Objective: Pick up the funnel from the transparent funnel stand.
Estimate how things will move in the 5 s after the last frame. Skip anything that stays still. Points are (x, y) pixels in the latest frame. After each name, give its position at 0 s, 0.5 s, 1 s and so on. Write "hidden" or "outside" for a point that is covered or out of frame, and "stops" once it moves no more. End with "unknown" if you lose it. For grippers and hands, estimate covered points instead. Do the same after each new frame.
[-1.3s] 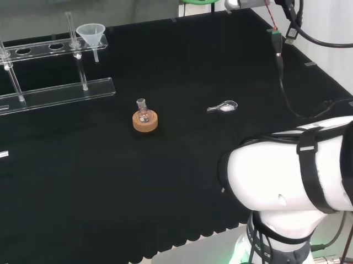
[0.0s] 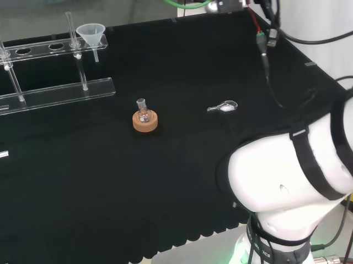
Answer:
robot's hand: outside outside outside outside outside (73, 10) (73, 23) (72, 24) (73, 27) (74, 27) (78, 30)

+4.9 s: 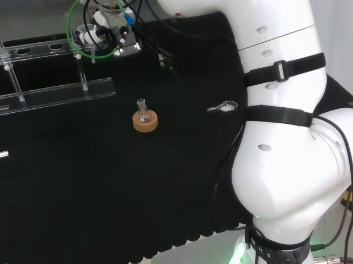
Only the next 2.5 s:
translucent plastic funnel: (90, 36) (88, 34) (84, 20) (94, 1) (126, 0) (152, 0)
robot's hand: (78, 29) (79, 35) (72, 16) outside outside outside

